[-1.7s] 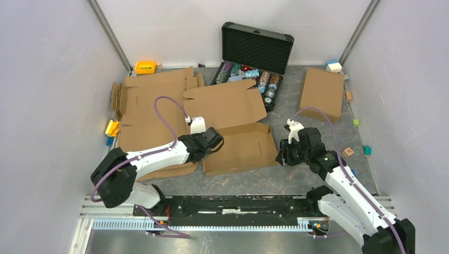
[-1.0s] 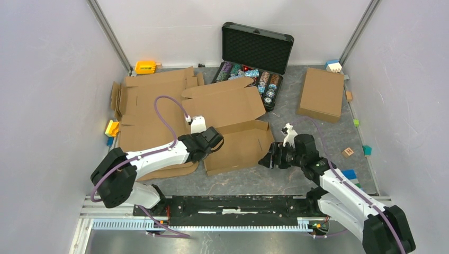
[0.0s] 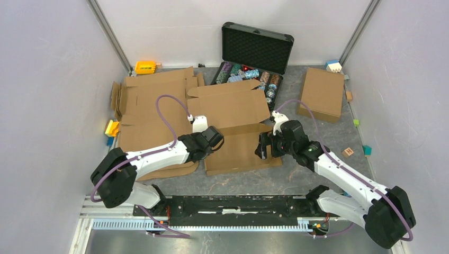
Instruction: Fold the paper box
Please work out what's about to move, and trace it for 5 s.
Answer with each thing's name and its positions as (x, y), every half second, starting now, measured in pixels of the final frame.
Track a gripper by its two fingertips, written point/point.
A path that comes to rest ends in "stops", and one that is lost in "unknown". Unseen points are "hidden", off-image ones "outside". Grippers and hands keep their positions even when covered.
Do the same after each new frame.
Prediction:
robot's left gripper: (203, 147)/(203, 147) (203, 147)/(203, 147) (203, 147)/(203, 147) (203, 147)/(203, 147) (201, 148)/(201, 148) (200, 146)/(205, 146) (208, 137)/(225, 141) (248, 153)/(263, 167) (261, 153)/(275, 163) (254, 150)/(262, 154) (246, 148)/(255, 152)
robot's right gripper: (256, 152)/(271, 147) (269, 140)/(283, 136) (277, 143)/(279, 142) (277, 139)/(277, 139) (272, 141)/(272, 141) (277, 143)/(277, 143) (274, 143)/(274, 143) stops

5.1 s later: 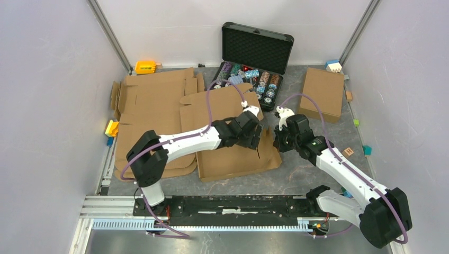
brown cardboard box with open lid: (229, 133) (228, 133) (228, 134) (227, 134) (227, 135) (225, 135) (224, 135) (225, 135) (227, 134) (231, 137) (237, 144)
robot's left gripper: (243, 139)/(257, 144) (251, 121)/(269, 123) (247, 122)/(260, 125) (245, 127)/(255, 130) (238, 125)/(255, 130) (199, 143)/(216, 147) (190, 155)/(202, 156) (195, 159)/(202, 159) (198, 157)/(205, 158) (198, 157)/(205, 158) (201, 157)/(201, 157)
robot's right gripper: (274, 144)/(274, 144) (273, 144)/(273, 144) (273, 144)/(273, 144) (272, 142)/(272, 142) (270, 141)/(270, 141) (269, 141)/(269, 141) (266, 143)/(266, 143) (256, 143)/(256, 143) (250, 149)/(253, 148) (256, 143)/(263, 139) (289, 139)/(299, 139)

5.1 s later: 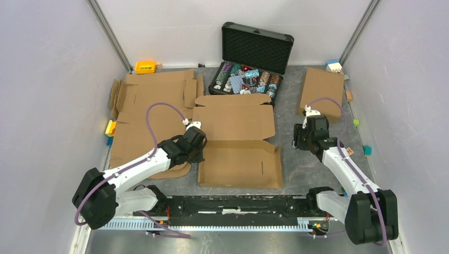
brown cardboard box with open lid: (237, 141) (235, 133) (232, 128) (228, 129) (228, 128) (229, 127) (229, 126) (231, 127) (232, 128) (229, 130) (229, 132)
robot's right gripper: (293, 143)/(303, 143) (283, 156)/(293, 156) (274, 151)/(282, 152) (267, 145)/(276, 143) (268, 144)/(275, 144) (274, 139)/(279, 141) (274, 136)/(278, 138) (272, 140)/(276, 142) (272, 141)/(274, 143) (266, 146)/(268, 147) (260, 148)/(265, 148)

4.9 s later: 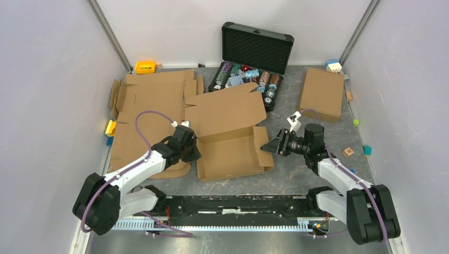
robot's right gripper: (261, 148)/(265, 148) (258, 151)/(267, 150) (256, 153)/(266, 152) (255, 155)/(266, 153) (249, 160)/(263, 158) (249, 158)/(264, 156) (250, 159)/(265, 156) (250, 158)/(263, 156) (252, 160)/(263, 159) (256, 162)/(264, 160) (269, 156)/(269, 156)

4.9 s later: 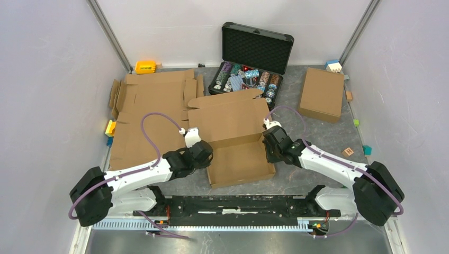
robot's left gripper: (203, 158)/(207, 157) (204, 158)/(207, 157) (204, 158)/(205, 157) (203, 157)/(204, 157) (203, 157)/(203, 157) (204, 156)/(205, 156) (194, 152)/(209, 150) (185, 138)/(201, 131) (184, 120)/(198, 112) (194, 115)/(198, 113) (199, 110)/(199, 110)
robot's right gripper: (269, 157)/(269, 156) (269, 155)/(275, 153) (265, 151)/(273, 148) (262, 148)/(270, 145) (263, 154)/(269, 152) (266, 152)/(273, 150) (262, 150)/(276, 145) (267, 132)/(286, 129) (265, 111)/(280, 111) (261, 104)/(272, 105) (261, 101)/(261, 101)

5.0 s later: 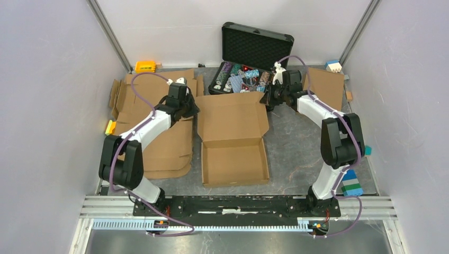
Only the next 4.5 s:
brown cardboard box with open lid: (234, 138) (234, 121) (239, 111) (240, 102) (241, 113) (244, 118) (244, 120) (247, 120) stops
robot's left gripper: (199, 110)/(199, 110) (199, 99)/(199, 99) (206, 93)/(206, 93) (210, 83)/(210, 83) (211, 98)/(211, 98) (213, 102)/(213, 102) (212, 103)/(212, 103) (214, 104)/(214, 104) stops
robot's right gripper: (261, 101)/(261, 101) (263, 86)/(263, 86) (273, 84)/(273, 84) (276, 76)/(276, 76) (275, 93)/(275, 93) (274, 98)/(276, 98) (260, 105)/(280, 99) (252, 86)/(270, 70) (240, 79)/(251, 59) (244, 84)/(250, 71)

